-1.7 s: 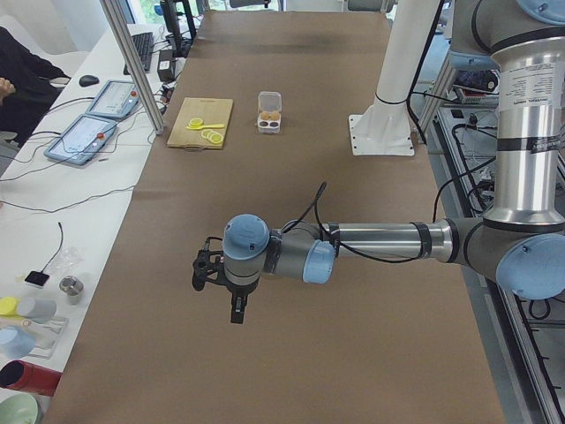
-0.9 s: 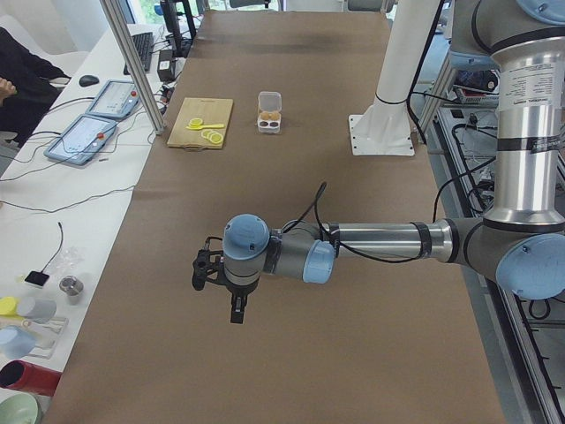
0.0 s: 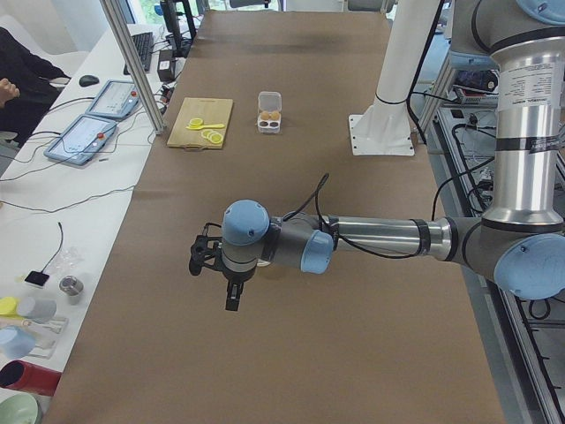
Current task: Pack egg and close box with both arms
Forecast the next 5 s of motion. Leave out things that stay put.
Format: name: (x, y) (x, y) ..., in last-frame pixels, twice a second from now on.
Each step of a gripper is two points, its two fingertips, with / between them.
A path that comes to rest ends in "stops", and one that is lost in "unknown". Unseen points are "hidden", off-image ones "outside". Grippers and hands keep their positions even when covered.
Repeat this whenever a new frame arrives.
robot's left gripper: (231, 301)/(238, 269) (230, 293)/(238, 262) (230, 282)/(233, 252) (239, 258)/(239, 230) (251, 247)/(250, 223) (256, 249)/(256, 228) (258, 250)/(260, 231) (257, 257)/(260, 238) (255, 258)/(259, 239) stops

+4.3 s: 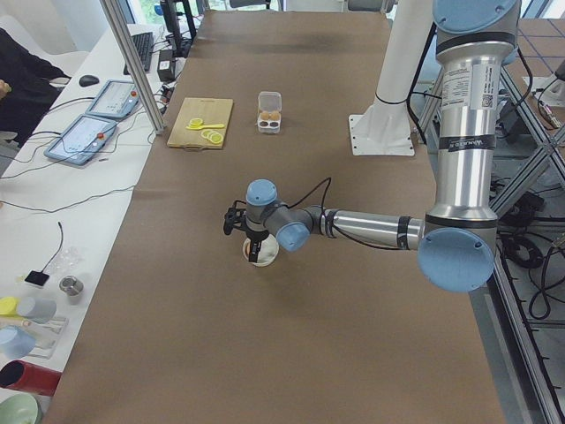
brown egg: (252, 250) (251, 250) (251, 249) (251, 247) (251, 247) (251, 247) (250, 246) (251, 246) (255, 245) (259, 241) (255, 216)
robot's left gripper: (253, 261)/(257, 242) (252, 261)/(256, 242) (253, 260)/(258, 241) (253, 259)/(257, 240) (253, 259)/(257, 242) (253, 258)/(257, 242) (251, 256)/(255, 241) (252, 256)/(255, 242) (255, 255)/(259, 240) (263, 249)/(267, 234) (250, 212)/(252, 196)

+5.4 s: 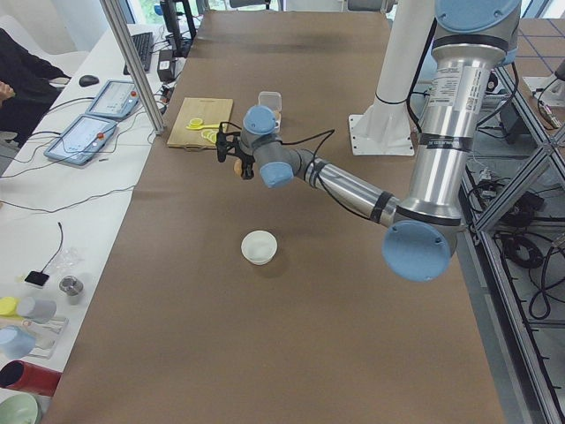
brown egg: (240, 167) (255, 128) (264, 113) (267, 115) (271, 118) (273, 120) hidden hidden hidden hidden hidden
robot's left gripper: (244, 159)/(242, 143) (263, 121)/(259, 107) (271, 122)/(268, 110) (273, 124)/(269, 112) (274, 124)/(270, 110) (275, 125)/(270, 107) (264, 124)/(260, 105) (253, 124)/(247, 104) (251, 125)/(245, 104) stops
robot's right gripper: (266, 12)/(267, 7) (267, 12)/(267, 8) (267, 12)/(267, 8) (267, 12)/(267, 8) (266, 12)/(267, 8) (266, 12)/(267, 7) (265, 12)/(266, 9) (259, 20)/(260, 19) (258, 50)/(260, 49) (264, 71)/(264, 71) (270, 89)/(270, 89)

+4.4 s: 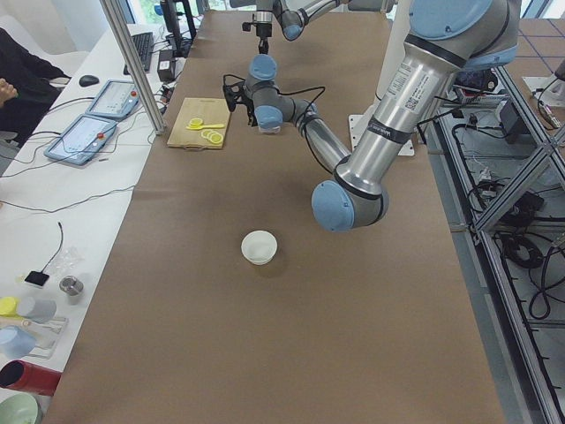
robot's left gripper: (249, 125)/(243, 104) (248, 126)/(242, 105) (248, 126)/(242, 106) (248, 126)/(241, 105) (247, 127)/(241, 106) (240, 144)/(237, 123) (213, 176)/(220, 157) (193, 233)/(205, 209) (215, 287)/(222, 258) (227, 313)/(231, 282) (226, 309)/(230, 278)
robot's right gripper: (263, 67)/(263, 67) (268, 86)/(268, 86) (273, 99)/(273, 99) (275, 111)/(275, 111) (265, 104)/(266, 104) (243, 67)/(247, 66) (242, 37)/(244, 31) (255, 21)/(254, 13) (268, 10)/(268, 4) stops

